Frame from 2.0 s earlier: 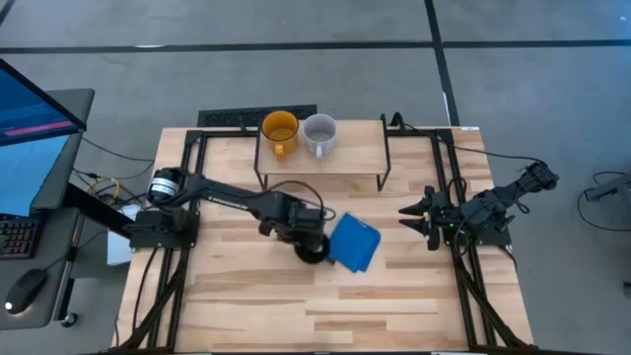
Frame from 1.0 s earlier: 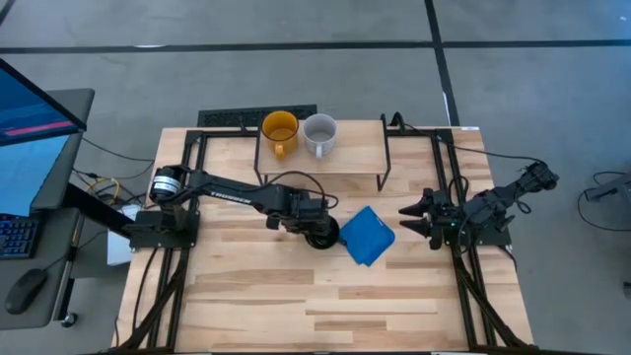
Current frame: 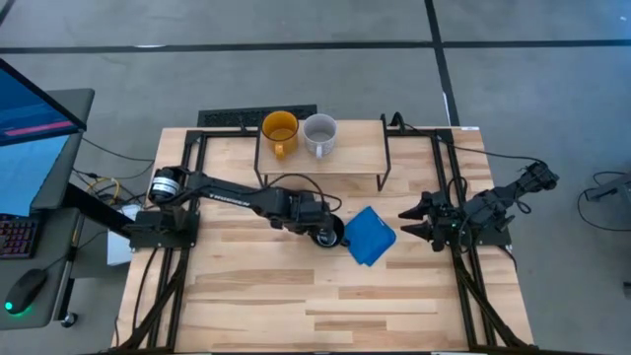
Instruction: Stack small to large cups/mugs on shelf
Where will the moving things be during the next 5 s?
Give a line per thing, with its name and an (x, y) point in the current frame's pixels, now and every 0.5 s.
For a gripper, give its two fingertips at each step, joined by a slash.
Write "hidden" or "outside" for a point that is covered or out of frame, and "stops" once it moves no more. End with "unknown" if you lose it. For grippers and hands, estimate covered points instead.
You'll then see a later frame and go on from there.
robot's left gripper: (310, 228)/(315, 229) (301, 222)/(307, 224) (285, 236)/(291, 240) (279, 249)/(283, 255) (267, 250)/(267, 250) (255, 250)/(255, 250) (251, 251)/(251, 251) (255, 235)/(255, 235) (257, 245)/(257, 245) (259, 237)/(259, 237) (250, 228)/(250, 228)
robot's right gripper: (401, 228)/(398, 216) (401, 229)/(398, 216) (400, 227)/(398, 214) (393, 223)/(392, 209) (388, 216)/(388, 203) (386, 217)/(387, 204) (386, 216)/(387, 202) (386, 216)/(387, 202) (386, 213)/(387, 200) (385, 205)/(388, 192) (385, 213)/(385, 201)

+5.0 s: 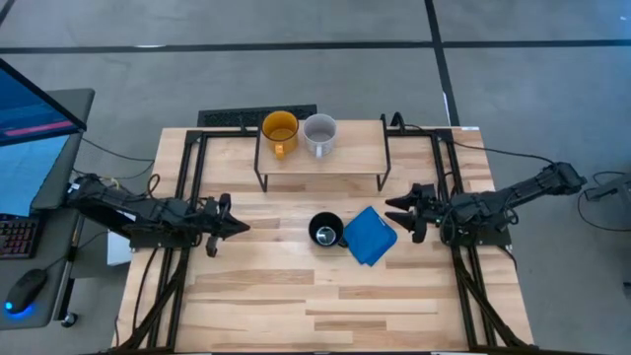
robot's right gripper: (385, 214)/(385, 201) (385, 212)/(385, 201) (385, 223)/(383, 208) (367, 236)/(368, 220) (353, 244)/(356, 230) (351, 249)/(355, 236) (340, 253)/(344, 237) (334, 248)/(341, 234) (335, 244)/(342, 232) (337, 241)/(339, 236) (333, 241)/(336, 236)

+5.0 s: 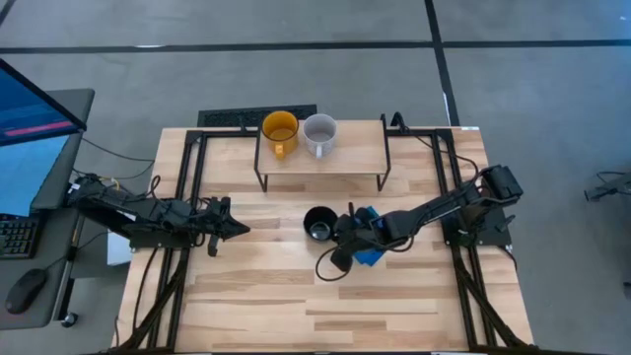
black mug: (321, 225) (325, 212) (329, 200) (336, 185) (349, 166) (361, 148) (365, 138) (358, 137) stops
robot's left gripper: (250, 230)/(250, 230) (250, 231)/(250, 231) (247, 240)/(247, 240) (245, 246)/(245, 246) (244, 248)/(244, 248) (243, 251)/(243, 251) stops
robot's right gripper: (333, 241)/(336, 236) (333, 236)/(335, 232) (334, 220)/(338, 217) (343, 206)/(348, 204) (354, 187)/(360, 185) (362, 169)/(367, 168) (361, 157)/(367, 156) (355, 156)/(360, 156) stops

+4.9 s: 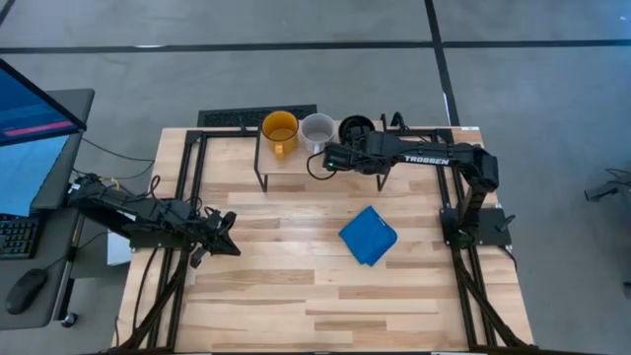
robot's left gripper: (240, 255)/(240, 255) (240, 255)/(240, 255) (240, 255)/(240, 255) (240, 255)/(240, 255) (239, 256)/(239, 256) (238, 258)/(238, 258) (238, 258)/(238, 258) (242, 245)/(242, 245) (245, 231)/(245, 231) stops
robot's right gripper: (352, 155)/(359, 155) (350, 158)/(360, 157) (348, 159)/(360, 157) (347, 161)/(360, 160) (346, 166)/(359, 164) (343, 201)/(356, 197) (341, 206)/(351, 197) (365, 187)/(370, 176) (392, 187)/(393, 179) (401, 195)/(401, 187) (399, 200)/(399, 194)

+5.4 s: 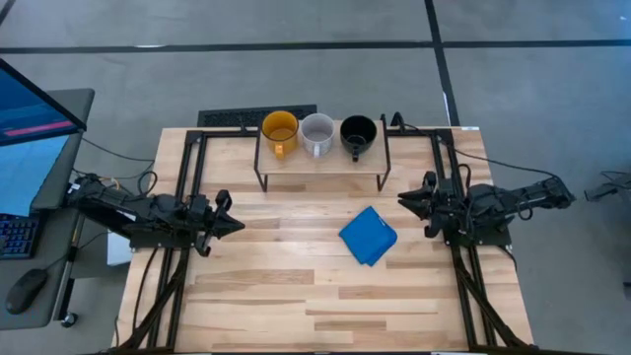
robot's left gripper: (245, 226)/(245, 226) (246, 226)/(246, 226) (251, 210)/(251, 210) (251, 201)/(251, 201) (250, 198)/(250, 198) (246, 194)/(246, 194) (246, 194)/(246, 194) (245, 195)/(245, 195) (246, 195)/(246, 195) (246, 194)/(246, 194) (245, 189)/(245, 189)

